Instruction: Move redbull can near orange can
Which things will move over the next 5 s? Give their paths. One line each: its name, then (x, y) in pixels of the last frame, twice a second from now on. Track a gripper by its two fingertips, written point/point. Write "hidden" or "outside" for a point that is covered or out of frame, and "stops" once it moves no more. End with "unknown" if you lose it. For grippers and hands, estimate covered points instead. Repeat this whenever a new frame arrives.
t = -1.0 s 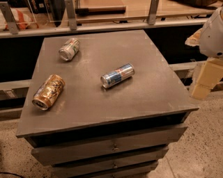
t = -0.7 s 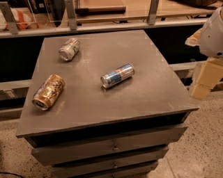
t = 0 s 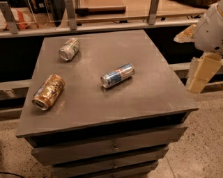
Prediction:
robot gripper: (175, 40)/(191, 95) (157, 39)/(181, 89) (144, 39)/(171, 85) (134, 42)/(159, 84) (124, 47)/(149, 84) (115, 54)/(142, 88) (110, 59)/(138, 92) (106, 61)/(134, 92) (103, 58)/(132, 87) (108, 64)/(127, 84) (111, 72)/(123, 87)

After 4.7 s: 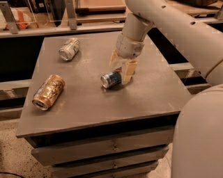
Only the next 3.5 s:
blue and silver Red Bull can: (118, 76) (118, 82) (112, 81) (103, 78) (94, 75) (88, 79) (81, 83) (77, 85)
robot gripper: (110, 67)/(124, 84) (111, 74)/(123, 88) (105, 75)/(116, 88) (97, 72)/(106, 86) (89, 70)/(95, 83) (83, 73)/(89, 87) (77, 77)/(82, 91) (73, 80)/(78, 93)

